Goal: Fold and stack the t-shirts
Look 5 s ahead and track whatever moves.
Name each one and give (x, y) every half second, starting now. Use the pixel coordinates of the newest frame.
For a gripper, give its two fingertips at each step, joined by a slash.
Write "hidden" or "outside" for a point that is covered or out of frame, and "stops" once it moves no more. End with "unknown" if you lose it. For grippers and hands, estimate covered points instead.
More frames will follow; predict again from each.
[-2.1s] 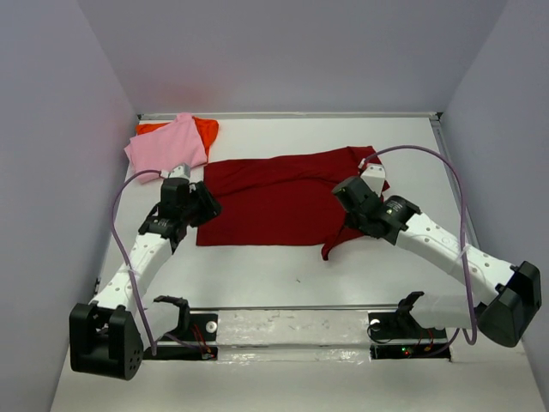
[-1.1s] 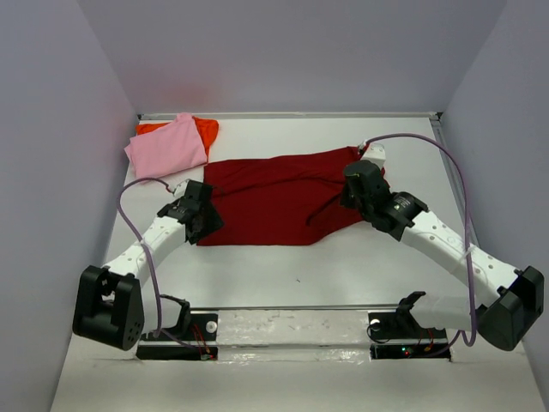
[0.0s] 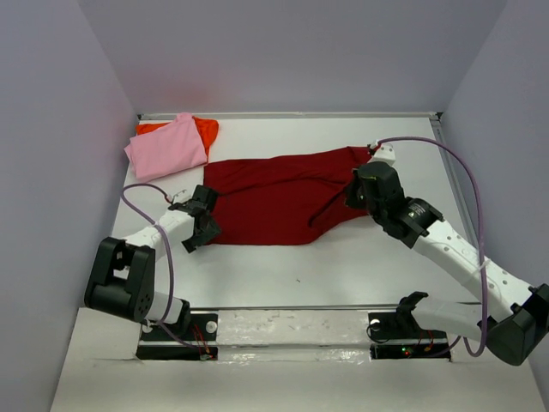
dark red t-shirt: (289, 196) (292, 194) (295, 191) (296, 189) (297, 188) (297, 187) (297, 184) stops
left gripper: (220, 231)/(190, 252) (217, 218)/(198, 233) (214, 204)/(207, 211) (211, 198)/(206, 204) (209, 198)/(204, 204) (211, 193)/(205, 199) (214, 183)/(206, 190) (218, 173)/(207, 181) (219, 170)/(205, 178) stops
right gripper: (346, 195)/(350, 201) (350, 199)/(355, 205) (355, 202)/(359, 208) (355, 200)/(360, 206) (351, 196)/(356, 201) (344, 185)/(350, 190) (341, 170)/(348, 175) (339, 156)/(347, 159) (336, 160)/(349, 163) (333, 172)/(350, 175) (331, 183)/(351, 186)

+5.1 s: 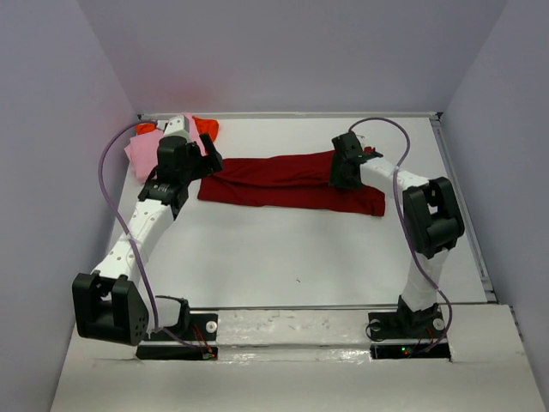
left gripper: (220, 168)/(206, 174) (220, 169)/(206, 175) (220, 169)/(206, 175) (220, 169)/(205, 175) (217, 168)/(202, 174) (212, 165)/(196, 173) (214, 165)/(198, 173) (227, 166)/(211, 173) (240, 167)/(225, 173) (247, 171)/(231, 177) (247, 162)/(232, 167)
right gripper: (330, 185)/(351, 187) (334, 183)/(348, 185) (330, 175)/(346, 177) (322, 163)/(339, 166) (298, 159)/(316, 160) (259, 168)/(278, 165) (251, 176)/(270, 172) (269, 182)/(288, 180) (287, 189)/(305, 187) (292, 185)/(310, 184) (294, 190)/(311, 187)

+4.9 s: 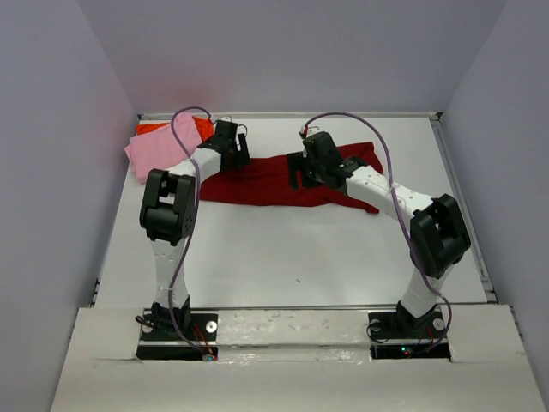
dark red t-shirt: (296, 179) (296, 179) (296, 179) (298, 177) (305, 171) (305, 164) (305, 161) (305, 161) (303, 162) (308, 175) (316, 195)
left gripper: (249, 163)/(233, 168) (237, 155)/(222, 160) (232, 139)/(214, 145) (229, 143)/(211, 150) (228, 146)/(210, 153) (229, 147)/(211, 153) (226, 146)/(208, 153) (208, 142)/(189, 151) (200, 140)/(182, 150) (202, 141)/(184, 151) (204, 142)/(186, 152)
right gripper: (293, 190)/(311, 187) (298, 191)/(315, 189) (315, 184)/(332, 184) (335, 174)/(355, 179) (340, 160)/(359, 165) (338, 146)/(356, 150) (307, 123)/(327, 126) (252, 168)/(272, 166) (231, 197)/(251, 192) (250, 220)/(271, 214) (282, 254)/(303, 248)

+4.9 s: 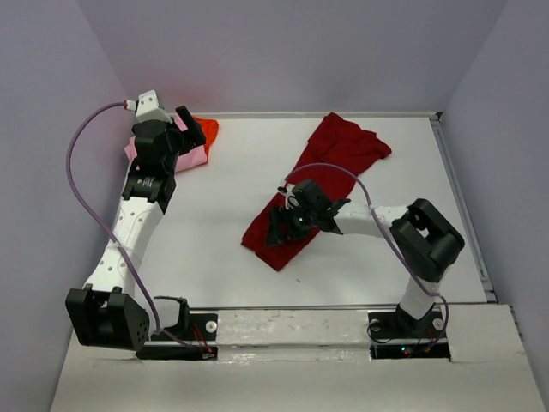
dark red t-shirt: (314, 189) (323, 213) (323, 213) (323, 213) (321, 209) (316, 203) (312, 197) stops
left gripper: (203, 142)/(185, 152) (208, 143)/(189, 153) (209, 143)/(190, 153) (212, 144)/(192, 153) (214, 144)/(194, 154) (215, 145)/(195, 154) (219, 151)/(199, 161) (238, 181)/(219, 193) (258, 212)/(239, 225) (275, 246)/(255, 258) (287, 274)/(264, 281)
right gripper: (271, 245)/(293, 239) (312, 277)/(335, 273) (286, 215)/(310, 212) (311, 167)/(331, 169) (313, 149)/(332, 154) (303, 143)/(321, 151) (297, 146)/(316, 155) (313, 184)/(333, 192) (329, 221)/(349, 228) (339, 248)/(358, 254) (334, 257)/(350, 261)

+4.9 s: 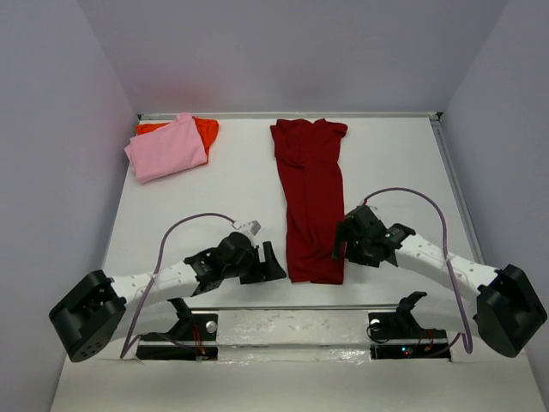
left gripper: (286, 276)/(262, 282) (293, 270)/(270, 276) (300, 268)/(281, 274) (299, 269)/(284, 274) (293, 272)/(280, 276) (288, 273)/(279, 278) (287, 274)/(281, 277) (285, 269)/(280, 273) (282, 266)/(277, 270) (279, 265)/(274, 270) (277, 240)/(272, 245)
right gripper: (335, 257)/(351, 262) (329, 253)/(347, 257) (323, 259)/(342, 265) (322, 273)/(340, 279) (327, 280)/(338, 285) (328, 280)/(335, 284) (328, 280)/(334, 283) (331, 273)/(336, 277) (333, 267)/(338, 272) (333, 264)/(338, 269) (329, 244)/(334, 250)

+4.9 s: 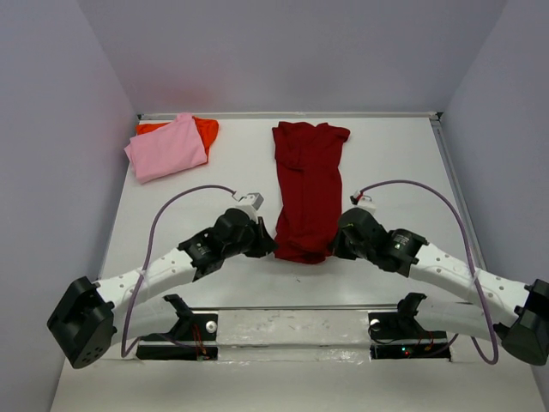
dark red t-shirt: (309, 191) (309, 178) (310, 173) (311, 170) (312, 167) (312, 166) stops
left gripper: (277, 246)/(273, 251) (275, 213)/(271, 218) (281, 190)/(277, 196) (284, 181)/(279, 187) (286, 173)/(281, 178) (284, 169)/(280, 175) (277, 173)/(267, 177) (274, 170)/(259, 173) (257, 164)/(242, 167) (247, 162)/(232, 166) (246, 162)/(232, 166)
right gripper: (329, 248)/(335, 253) (325, 228)/(330, 234) (329, 203)/(334, 208) (327, 190)/(332, 195) (325, 177)/(330, 181) (320, 171)/(325, 176) (323, 168)/(332, 173) (315, 173)/(328, 177) (306, 181)/(318, 183) (301, 178)/(312, 180) (296, 165)/(307, 168)

